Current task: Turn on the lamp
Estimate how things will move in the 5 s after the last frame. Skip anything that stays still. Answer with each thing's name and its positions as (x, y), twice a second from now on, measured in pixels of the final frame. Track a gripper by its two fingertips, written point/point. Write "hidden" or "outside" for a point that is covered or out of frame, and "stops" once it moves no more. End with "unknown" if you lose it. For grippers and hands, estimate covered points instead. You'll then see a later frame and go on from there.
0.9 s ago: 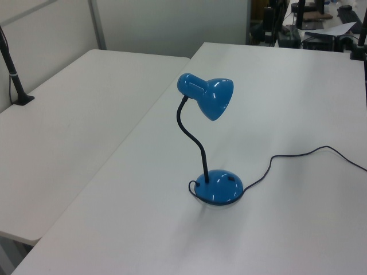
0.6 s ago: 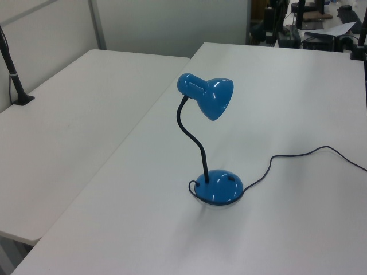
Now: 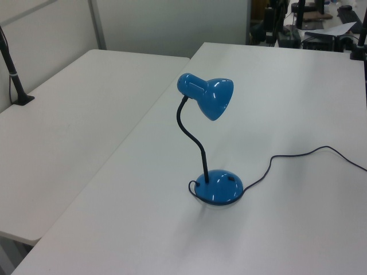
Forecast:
gripper: (279, 32)/(270, 43) (276, 42)/(273, 46) (271, 60)/(271, 60) (269, 115)/(269, 115) (257, 147)/(257, 147) (239, 168)/(239, 168) (228, 177)/(229, 177) (227, 178)/(227, 178) (225, 178)/(225, 178) (250, 153)/(250, 153) (267, 97)/(267, 97)

